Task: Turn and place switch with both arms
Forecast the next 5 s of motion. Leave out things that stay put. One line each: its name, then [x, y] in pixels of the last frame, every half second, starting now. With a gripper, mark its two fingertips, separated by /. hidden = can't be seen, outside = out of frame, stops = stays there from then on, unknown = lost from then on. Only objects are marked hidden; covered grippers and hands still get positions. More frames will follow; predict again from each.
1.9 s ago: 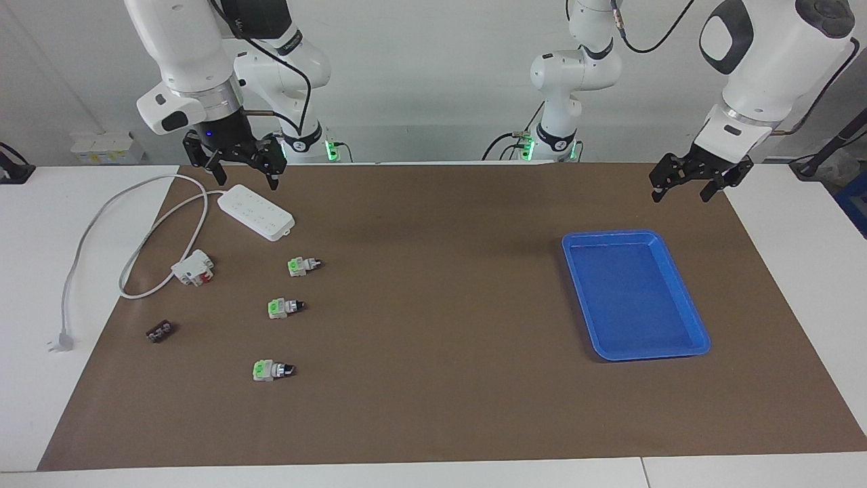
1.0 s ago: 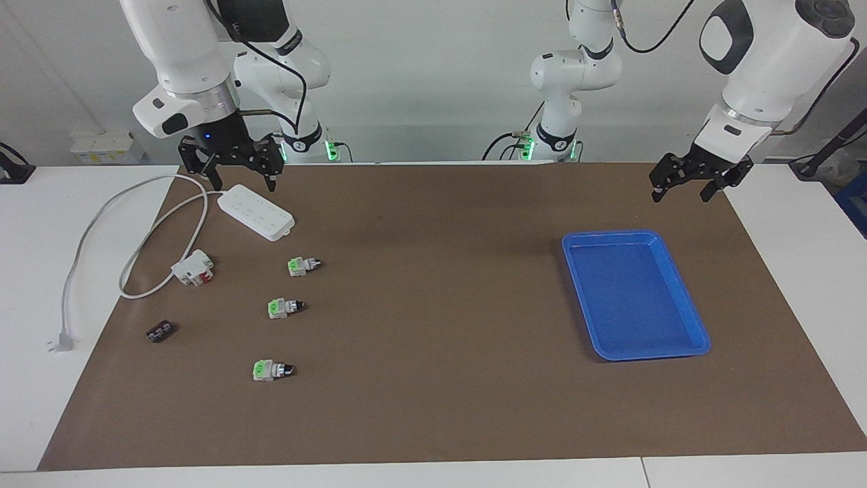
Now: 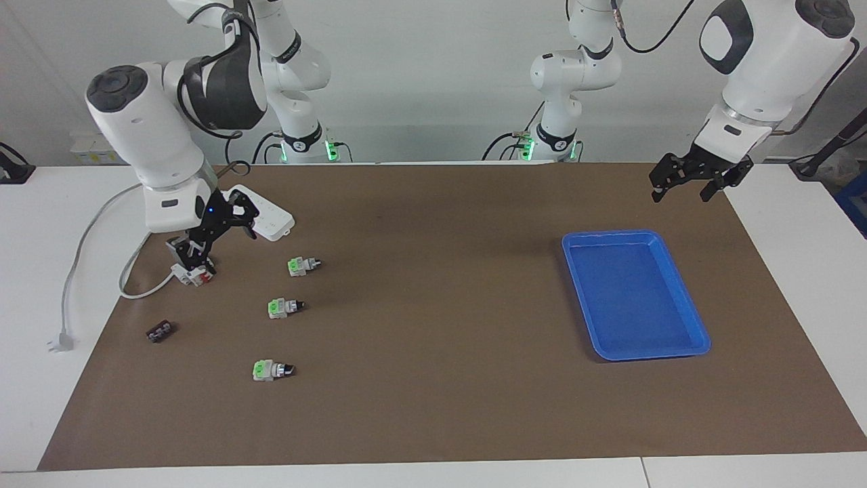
green and white rotary switch: [272, 370] [272, 370] [272, 370] [272, 370] [272, 370] [274, 368] [278, 362] [310, 337] [380, 296] [451, 259] [495, 238]
robot's left gripper: [658, 198]/[703, 198] [658, 198]/[703, 198] [658, 198]/[703, 198] [658, 198]/[703, 198] [658, 198]/[703, 198] [658, 198]/[703, 198] [658, 198]/[703, 198] [657, 198]/[702, 197] [636, 202]/[680, 205] [560, 206]/[595, 222] [526, 206]/[550, 225]
robot's right gripper: [213, 270]/[251, 239] [224, 330]/[244, 289] [235, 370]/[248, 327] [246, 391]/[256, 350] [258, 393]/[266, 355] [262, 388]/[270, 354] [265, 380]/[269, 363] [299, 352]/[303, 335] [379, 311]/[380, 294] [450, 274]/[449, 256] [493, 252]/[493, 235]

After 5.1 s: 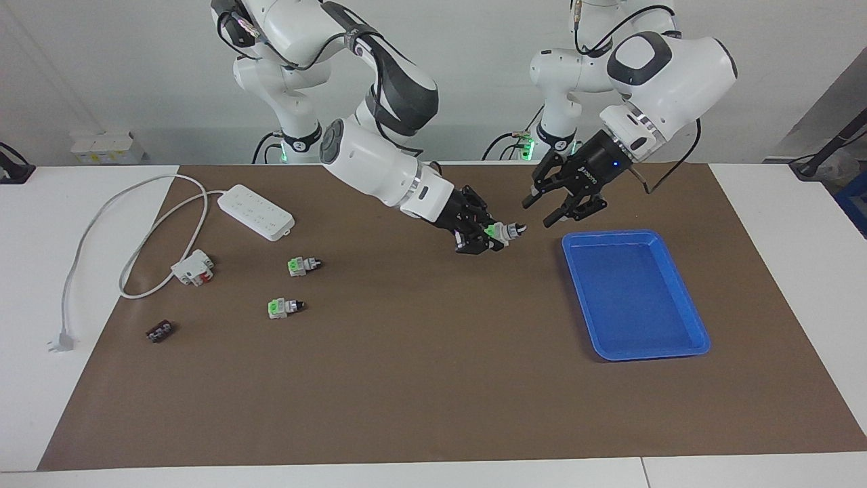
robot's left gripper: [526, 205]/[546, 224] [530, 215]/[548, 232] [524, 230]/[541, 246] [517, 222]/[533, 239] [511, 218]/[526, 235] [510, 217]/[523, 232] [516, 222]/[522, 229] stops

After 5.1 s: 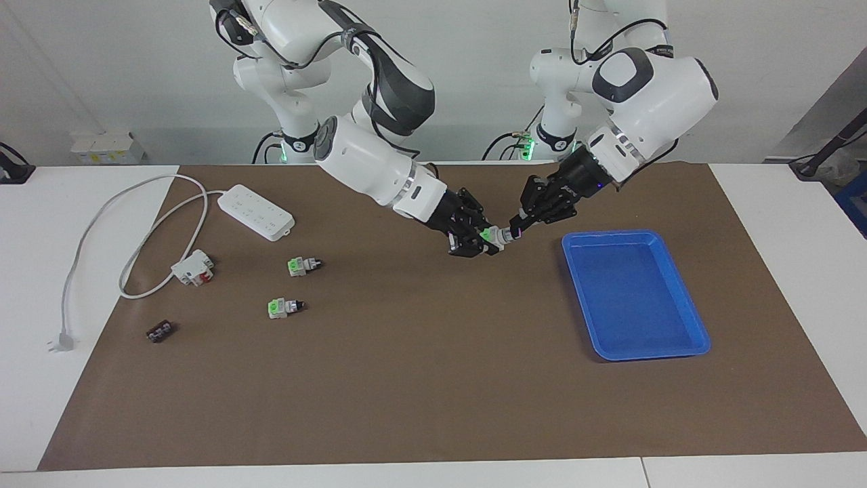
green and white rotary switch: [499, 236] [499, 236] [499, 236] [497, 236] [497, 236] [502, 240] [533, 252] [599, 261] [645, 258] [649, 258] [631, 251]
robot's left gripper: [514, 226]/[517, 228] [513, 227]/[515, 227] [513, 227]/[515, 226] [512, 228]/[513, 227] [512, 228]/[513, 226] [511, 227]/[512, 226] [538, 243]/[540, 242] [609, 252]/[612, 251] [657, 248]/[660, 247] [662, 246]/[670, 245] [670, 235]/[696, 234]
robot's right gripper: [496, 252]/[496, 236] [495, 252]/[495, 236] [496, 252]/[496, 235] [494, 253]/[494, 236] [494, 252]/[494, 236] [494, 256]/[494, 219] [476, 269]/[476, 232] [416, 281]/[420, 246] [357, 250]/[376, 214] [305, 233]/[347, 205] [257, 224]/[310, 216]

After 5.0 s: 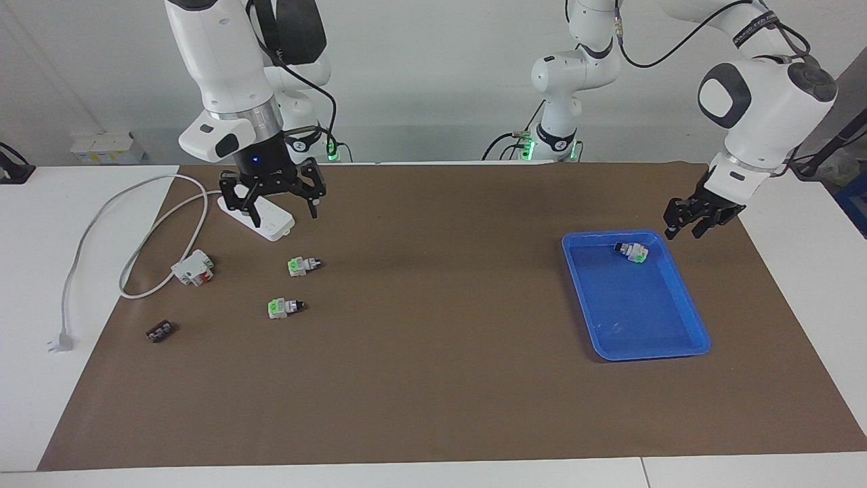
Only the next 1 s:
robot's left gripper: [670, 236]/[696, 234] [671, 211]/[699, 211] [653, 183]/[684, 185]
robot's right gripper: [259, 224]/[312, 216] [239, 192]/[288, 197] [221, 193]/[268, 199]

